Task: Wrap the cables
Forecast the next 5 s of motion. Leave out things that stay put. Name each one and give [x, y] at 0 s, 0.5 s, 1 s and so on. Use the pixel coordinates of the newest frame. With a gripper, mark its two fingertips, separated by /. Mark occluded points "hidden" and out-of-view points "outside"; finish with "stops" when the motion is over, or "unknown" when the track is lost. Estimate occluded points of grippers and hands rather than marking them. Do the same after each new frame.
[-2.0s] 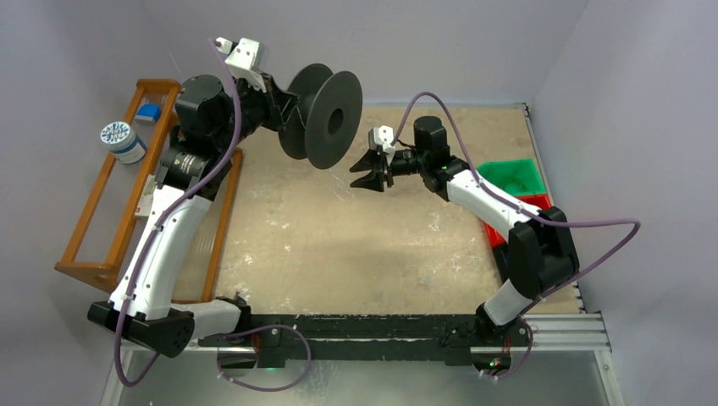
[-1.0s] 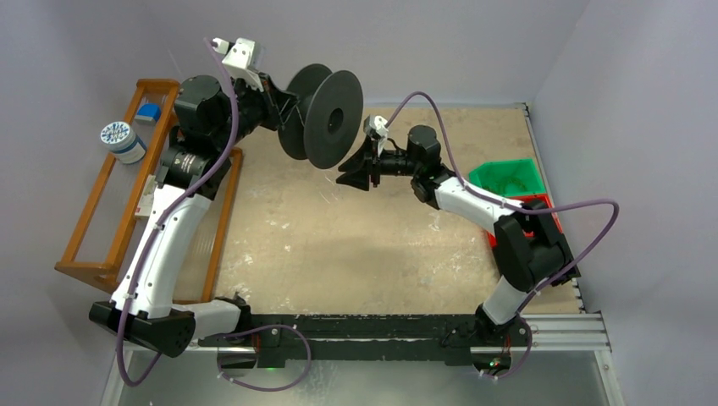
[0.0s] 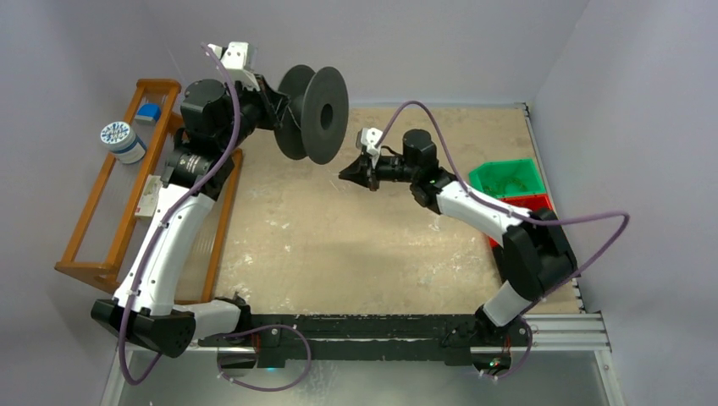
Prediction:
dark grey spool: [311, 114] [306, 113] [301, 111] [303, 116] [306, 113] [308, 109] [314, 110] [322, 109] [332, 108] stops
thin white cable: [311, 144] [317, 154] [324, 164] [325, 169] [317, 162] [307, 149] [306, 141] [309, 143] [317, 154] [317, 156] [319, 160]
robot's left gripper: [288, 95]/[289, 95] [273, 94]/[275, 94] [272, 91]/[273, 91] [279, 100]/[281, 100] [282, 93]/[283, 93] [282, 90]/[284, 90] [285, 89]/[286, 89] [300, 88]/[301, 88] [304, 85]/[305, 85] stops
robot's right gripper: [338, 175]/[338, 175] [354, 198]/[354, 198] [368, 225]/[368, 225] [367, 236]/[367, 236] [358, 244]/[348, 232] [350, 244]/[338, 220] [352, 222]/[349, 192] [354, 198]/[357, 165] [344, 207]/[342, 178] [339, 196]/[340, 172] [334, 195]/[333, 178]

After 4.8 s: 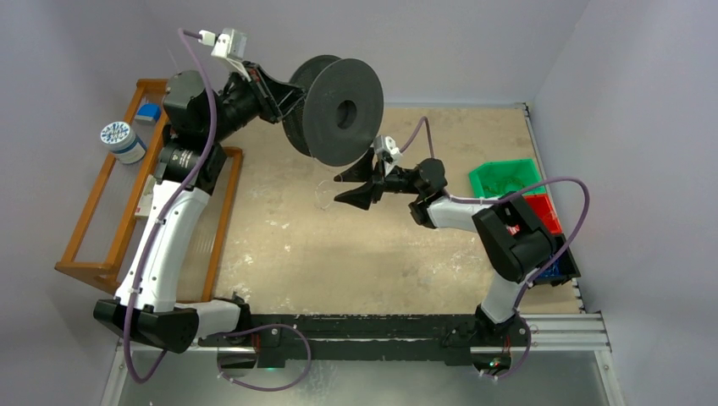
dark grey spool: [332, 110] [337, 112] [327, 114] [322, 128] [317, 141] [312, 154] [313, 155] [304, 157] [304, 154] [316, 152] [316, 146]
thin white cable: [317, 159] [322, 160] [325, 149] [327, 148] [328, 148] [330, 147] [334, 144] [327, 159] [323, 172] [325, 167] [318, 159]
robot's left gripper: [305, 87]/[306, 87] [308, 88]/[309, 88] [299, 92]/[300, 92] [292, 127]/[293, 128] [300, 144]/[301, 145] [293, 142]/[295, 143] [297, 145]/[298, 145] [287, 145]/[288, 146] [286, 129]/[288, 130] [295, 133]/[296, 133] [297, 134]/[298, 134]
robot's right gripper: [334, 196]/[334, 178] [333, 190]/[333, 178] [351, 171]/[351, 171] [358, 133]/[358, 133] [358, 150]/[358, 150] [358, 154]/[358, 153] [355, 141]/[355, 141] [329, 180]/[329, 180] [327, 195]/[327, 195] [334, 192]/[334, 192] [331, 176]/[331, 176]

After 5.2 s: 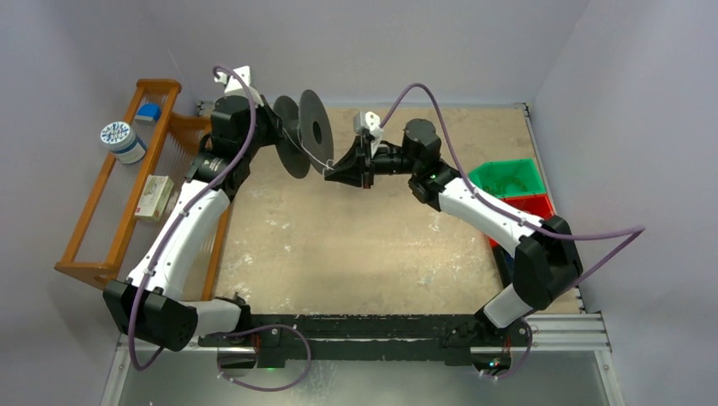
dark grey spool: [303, 133] [290, 118] [295, 117] [280, 122] [265, 128] [256, 132] [259, 132] [264, 128] [264, 125] [265, 122] [265, 118]
thin white cable: [306, 150] [295, 137] [287, 127] [275, 132] [262, 137] [254, 141] [258, 139] [264, 135] [264, 133] stops
robot's left gripper: [280, 119]/[282, 119] [264, 104]/[265, 104] [268, 102]/[269, 102] [262, 100]/[263, 99] [230, 124]/[231, 123] [222, 130]/[223, 129] [233, 130]/[234, 129] [241, 130]/[241, 129] [246, 130]/[246, 129] stops
robot's right gripper: [324, 176]/[324, 174] [331, 189]/[332, 187] [346, 179]/[348, 174] [336, 191]/[337, 179] [309, 176]/[312, 166] [290, 173]/[294, 167] [277, 171]/[285, 165] [289, 168]/[298, 163] [295, 160]/[303, 157] [291, 151]/[297, 149] [294, 148]/[301, 145]

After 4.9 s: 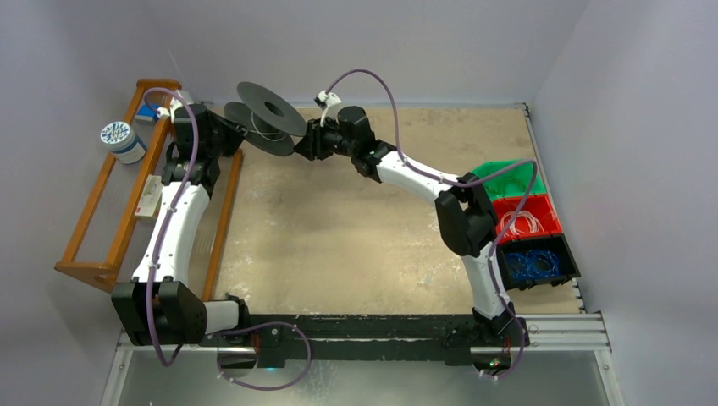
dark grey spool: [266, 119] [267, 114] [284, 113] [296, 109] [299, 107] [301, 107] [302, 107] [302, 107] [302, 110] stops
thin white cable: [266, 128] [267, 126] [282, 127] [288, 124] [289, 123] [292, 121] [293, 121] [293, 121] [294, 123] stops
robot's left gripper: [247, 127]/[248, 127] [249, 127]/[250, 126] [261, 125]/[262, 124] [273, 116]/[274, 116] stops
robot's right gripper: [294, 149]/[301, 146] [303, 141]/[310, 138] [336, 150]/[343, 147] [328, 156]/[331, 153] [326, 173]/[328, 162] [310, 158]/[316, 148] [314, 167]/[321, 158] [313, 165]/[320, 154] [314, 156]/[322, 143] [318, 151]/[320, 146] [328, 151]/[328, 151]

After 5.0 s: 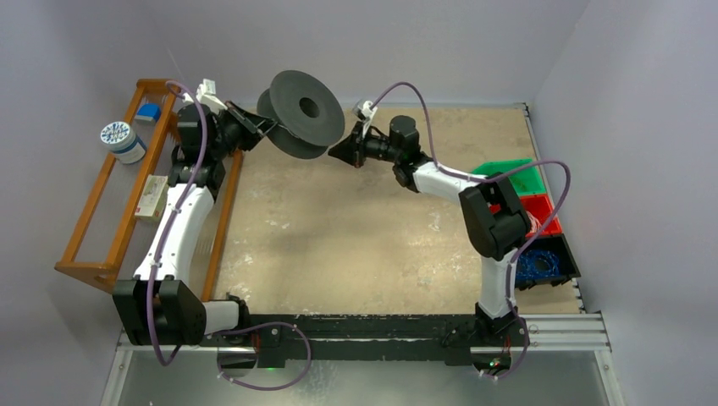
dark grey spool: [301, 114] [305, 120] [306, 141] [307, 162] [311, 177] [317, 179] [316, 165] [317, 151] [323, 143] [331, 147] [335, 153]
thin white cable: [296, 129] [307, 132] [317, 143] [331, 150] [335, 155] [326, 171] [322, 169] [320, 164] [321, 154] [329, 154] [335, 157]
robot's left gripper: [275, 121]/[276, 120] [280, 120]/[280, 119] [283, 131]/[284, 131] [290, 147]/[291, 148] [298, 159]/[299, 160] [308, 161]/[310, 161] [298, 146]/[299, 146] [297, 138]/[298, 138] [301, 134]/[302, 134] [310, 136]/[311, 136] [313, 143]/[314, 144]
robot's right gripper: [330, 150]/[330, 150] [348, 145]/[348, 144] [363, 154]/[363, 154] [381, 137]/[381, 137] [368, 128]/[368, 128] [340, 152]/[340, 152] [334, 194]/[334, 194] [335, 212]/[335, 212] [352, 187]/[352, 187] [361, 180]/[361, 180] [373, 177]/[373, 177]

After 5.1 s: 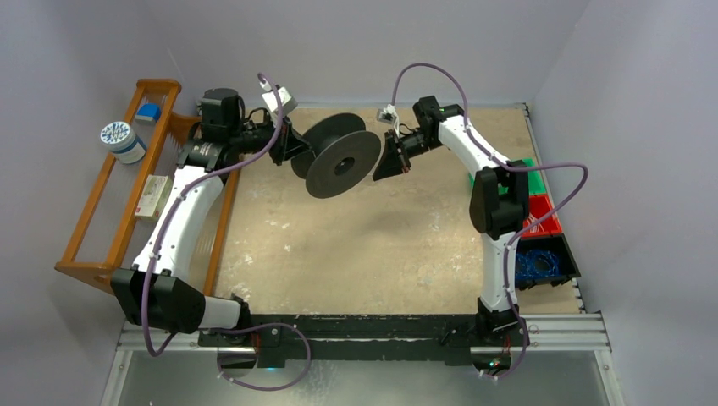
dark grey spool: [335, 155] [336, 165] [339, 176] [342, 179] [329, 178] [329, 182] [340, 177] [343, 178] [342, 186] stops
thin white cable: [337, 158] [339, 168] [343, 180] [346, 182] [335, 183] [330, 185] [341, 175] [334, 189] [330, 212] [325, 213] [321, 207]
robot's left gripper: [312, 145]/[313, 145] [309, 152]/[310, 153] [313, 170]/[313, 172] [313, 172]/[313, 173] [311, 170]/[311, 171] [313, 173]/[314, 174] [324, 166]/[325, 167] [326, 165]/[326, 165] [319, 185]/[320, 184] [314, 187]/[315, 186] [309, 193]/[313, 191]
robot's right gripper: [374, 177]/[374, 177] [377, 183]/[377, 183] [383, 181]/[383, 181] [388, 182]/[388, 182] [388, 177]/[388, 177] [387, 173]/[387, 173] [387, 175]/[387, 171] [352, 208]/[351, 200] [340, 206]/[339, 197] [338, 221]/[336, 210] [333, 240]/[329, 227]

